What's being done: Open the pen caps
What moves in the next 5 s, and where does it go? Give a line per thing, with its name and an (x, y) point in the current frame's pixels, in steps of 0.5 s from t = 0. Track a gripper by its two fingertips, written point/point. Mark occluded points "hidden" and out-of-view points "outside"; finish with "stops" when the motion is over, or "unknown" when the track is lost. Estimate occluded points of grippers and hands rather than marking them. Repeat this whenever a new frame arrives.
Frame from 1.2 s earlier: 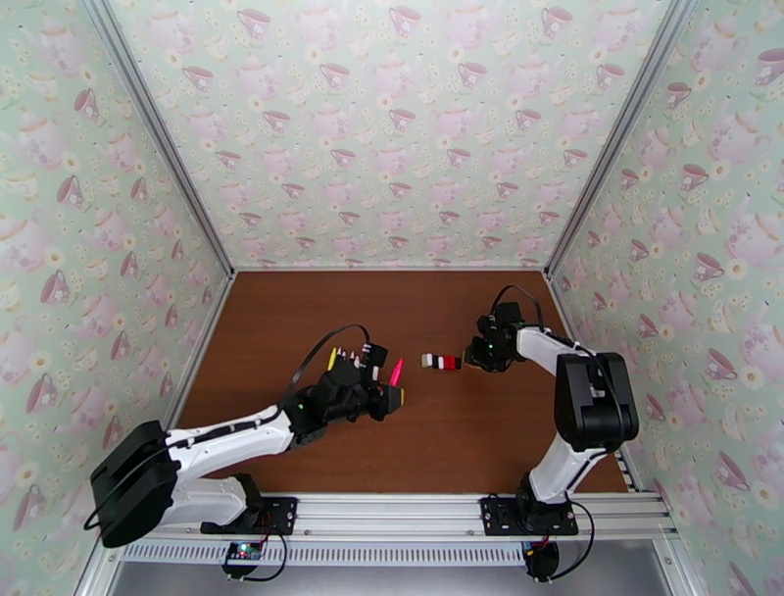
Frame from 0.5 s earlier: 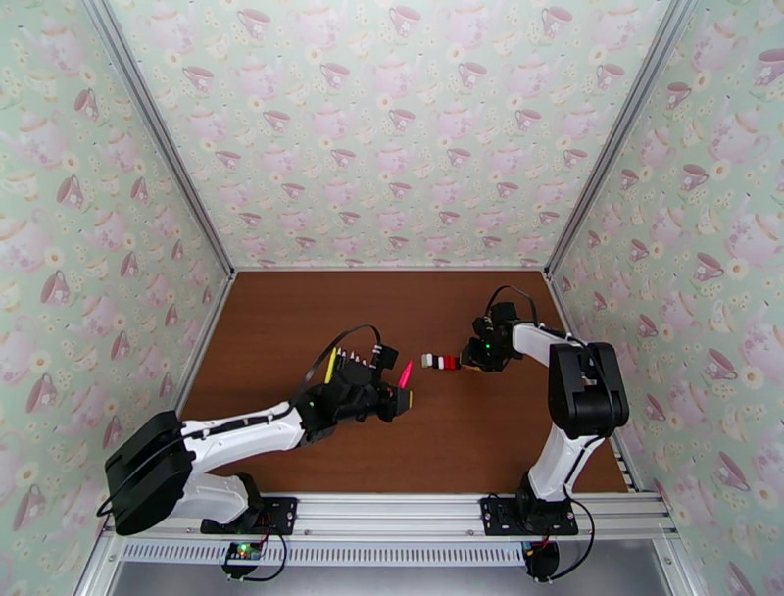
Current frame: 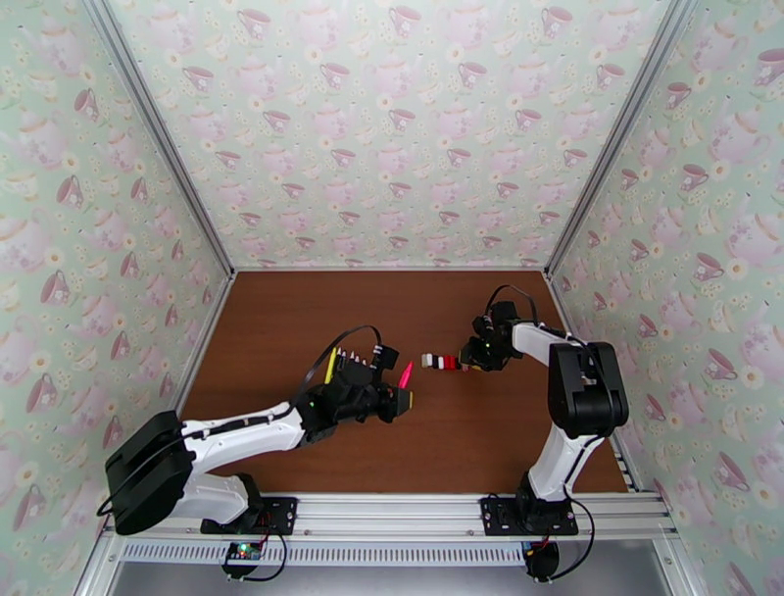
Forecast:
pink marker: (401, 389) (401, 389) (401, 388) (396, 384) hidden hidden hidden hidden (371, 380) stops
left gripper: (410, 401)/(402, 397) (410, 401)/(402, 397) (410, 400)/(401, 396) (406, 395)/(398, 391) (403, 393)/(394, 389) (400, 391)/(391, 388) (390, 388)/(382, 385) (380, 384)/(371, 382) (376, 382)/(367, 380) stops

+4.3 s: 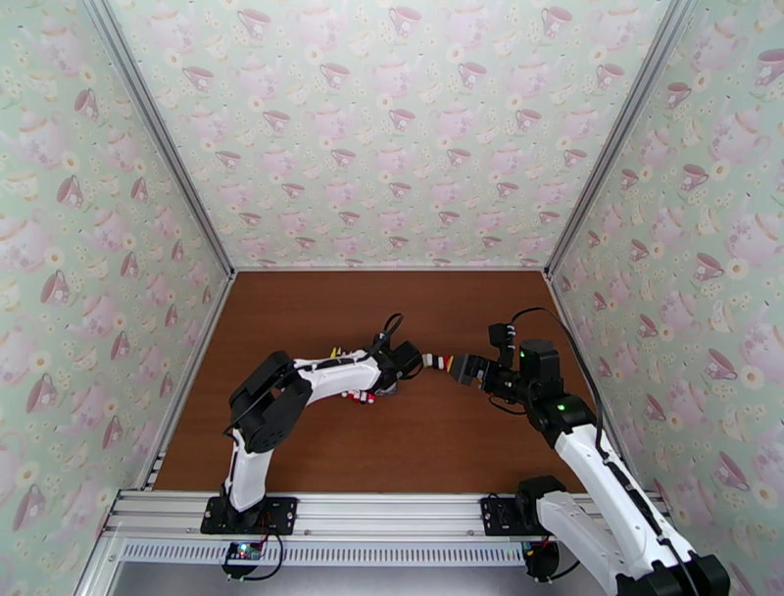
left gripper: (375, 381)/(366, 379) (376, 379)/(365, 376) (378, 376)/(364, 373) (375, 367)/(353, 363) (352, 356)/(319, 353) (304, 347)/(260, 350) (290, 348)/(240, 353) (295, 348)/(246, 351) (298, 342)/(250, 344) stops
right gripper: (450, 364)/(478, 372) (449, 363)/(477, 371) (449, 362)/(477, 370) (450, 362)/(479, 369) (455, 359)/(487, 368) (464, 351)/(501, 365) (464, 345)/(504, 359) (466, 340)/(508, 354) (469, 337)/(513, 348) (471, 335)/(517, 343) (476, 335)/(522, 342)

